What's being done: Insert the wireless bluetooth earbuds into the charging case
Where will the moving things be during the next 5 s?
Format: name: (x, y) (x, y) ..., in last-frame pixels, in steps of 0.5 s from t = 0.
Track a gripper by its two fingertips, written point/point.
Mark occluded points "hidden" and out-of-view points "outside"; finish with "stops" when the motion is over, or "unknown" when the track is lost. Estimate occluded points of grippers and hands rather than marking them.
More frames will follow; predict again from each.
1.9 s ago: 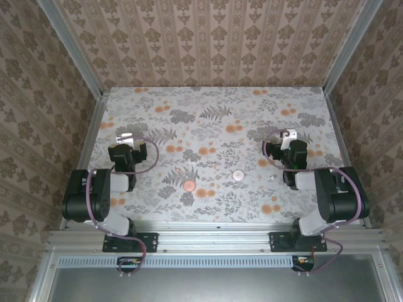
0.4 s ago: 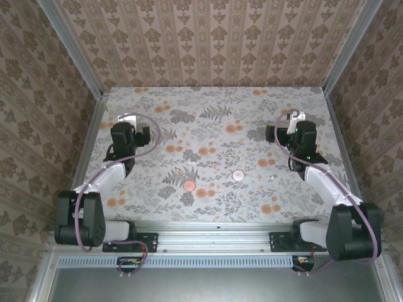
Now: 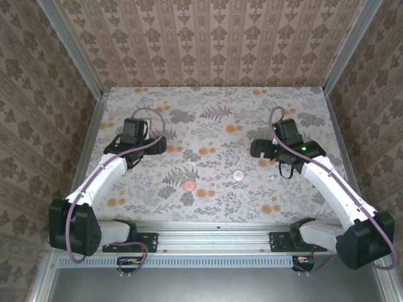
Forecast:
white round charging case: (238, 176) (238, 176) (238, 176) (238, 176) (238, 176) hidden hidden hidden (188, 152) hidden (188, 151)
robot's left gripper: (142, 143)/(161, 142) (146, 164)/(165, 160) (147, 165)/(165, 162) (147, 167)/(165, 163) (150, 169)/(167, 165) (160, 158)/(175, 160) (170, 154)/(183, 163) (179, 152)/(190, 163) (181, 148)/(192, 160) (182, 149)/(189, 155) (185, 152)/(188, 155)
robot's right gripper: (256, 148)/(279, 152) (238, 170)/(255, 173) (232, 173)/(248, 176) (233, 176)/(245, 178) (232, 170)/(242, 172) (217, 151)/(225, 153) (200, 145)/(207, 147) (188, 146)/(194, 148) (184, 149)/(190, 151) (182, 151)/(188, 153) (186, 152)/(195, 153)

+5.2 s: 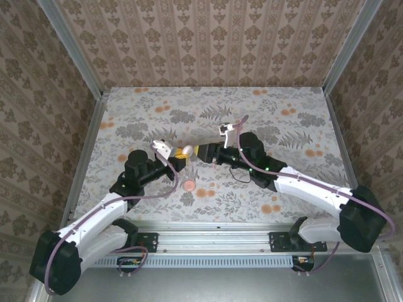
white round charging case: (188, 151) (189, 151) (195, 153) (199, 155) (202, 156) (201, 155) (206, 161) (203, 162) (205, 161) (208, 158) (208, 156)
robot's left gripper: (185, 153)/(187, 155) (187, 153)/(188, 155) (192, 154)/(193, 157) (196, 155)/(197, 159) (200, 157)/(200, 160) (199, 155)/(200, 160) (198, 155)/(200, 169) (200, 159)/(202, 170) (201, 161)/(202, 165) (205, 159)/(205, 162) (205, 156)/(205, 163)
robot's right gripper: (196, 148)/(204, 147) (214, 150)/(220, 140) (222, 155)/(224, 142) (213, 158)/(212, 144) (208, 161)/(206, 150) (206, 157)/(206, 154) (211, 162)/(211, 159) (209, 163)/(209, 161) (209, 166)/(208, 158) (214, 162)/(213, 152) (212, 158)/(212, 156)

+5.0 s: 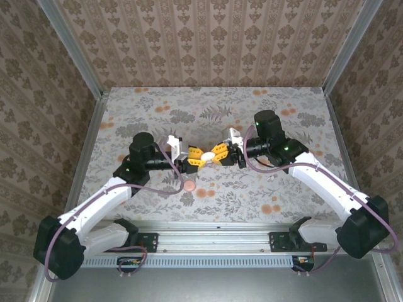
white round charging case: (208, 156) (208, 160) (207, 164) (205, 166) (204, 164) (203, 163) (203, 162) (203, 162) (202, 161) (201, 159) (196, 156)
robot's left gripper: (205, 156)/(205, 162) (202, 155)/(204, 171) (204, 160)/(205, 175) (204, 161)/(205, 174) (204, 160)/(205, 170) (205, 161)/(205, 166) (204, 161)/(204, 165) (204, 161)/(204, 165) (203, 161)/(204, 165) (203, 161)/(204, 165) (198, 159)/(200, 163)
robot's right gripper: (212, 158)/(212, 156) (216, 163)/(215, 160) (212, 169)/(212, 166) (209, 168)/(209, 165) (207, 167)/(207, 164) (209, 169)/(209, 159) (213, 165)/(215, 152) (207, 166)/(207, 152) (207, 160)/(208, 147) (211, 147)/(214, 135) (235, 143)/(244, 138)

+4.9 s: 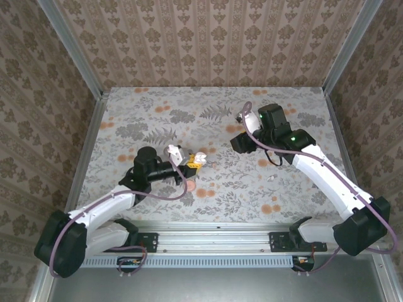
white round charging case: (200, 159) (174, 141) (153, 138) (144, 140) (142, 140) (142, 140) (142, 139) (147, 143) (172, 150) (187, 153) (193, 154)
robot's left gripper: (199, 161)/(201, 164) (175, 144)/(178, 146) (154, 140)/(157, 141) (144, 143)/(148, 143) (143, 142)/(146, 143) (143, 142)/(146, 143) (142, 142)/(145, 142) (148, 145)/(151, 146) (172, 154)/(174, 155) (189, 156)/(190, 158) (193, 157)/(194, 160)
robot's right gripper: (232, 141)/(240, 136) (235, 146)/(244, 146) (209, 150)/(220, 154) (193, 155)/(198, 163) (192, 158)/(195, 164) (192, 159)/(195, 164) (194, 162)/(195, 164) (203, 165)/(205, 167) (213, 155)/(216, 156) (213, 145)/(217, 145) (206, 141)/(209, 140)

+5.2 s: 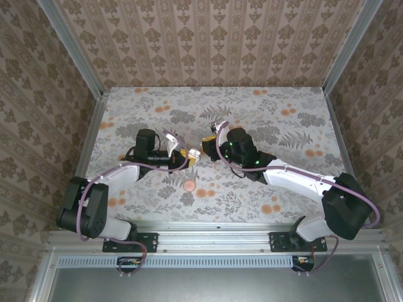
robot's left gripper: (194, 157)/(195, 160) (194, 156)/(195, 159) (195, 155)/(196, 158) (195, 154)/(196, 157) (195, 154)/(196, 157) stops
robot's right gripper: (203, 141)/(206, 140) (201, 143)/(203, 141) (198, 146)/(200, 144) (194, 152)/(196, 149) (196, 148)/(198, 146) (196, 149)/(198, 146) (196, 149)/(198, 147) (195, 153)/(198, 148) (195, 150)/(202, 142) (210, 157)/(214, 148) (205, 162)/(207, 151)

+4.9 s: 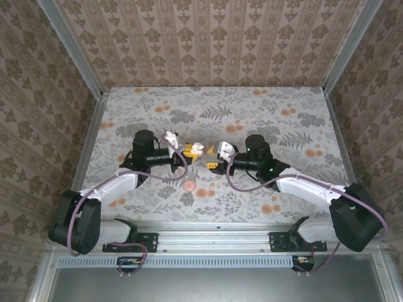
robot's right gripper: (206, 163)/(208, 153) (203, 160)/(205, 150) (201, 159)/(201, 153) (197, 162)/(198, 156) (203, 160)/(205, 151) (201, 160)/(203, 150) stops

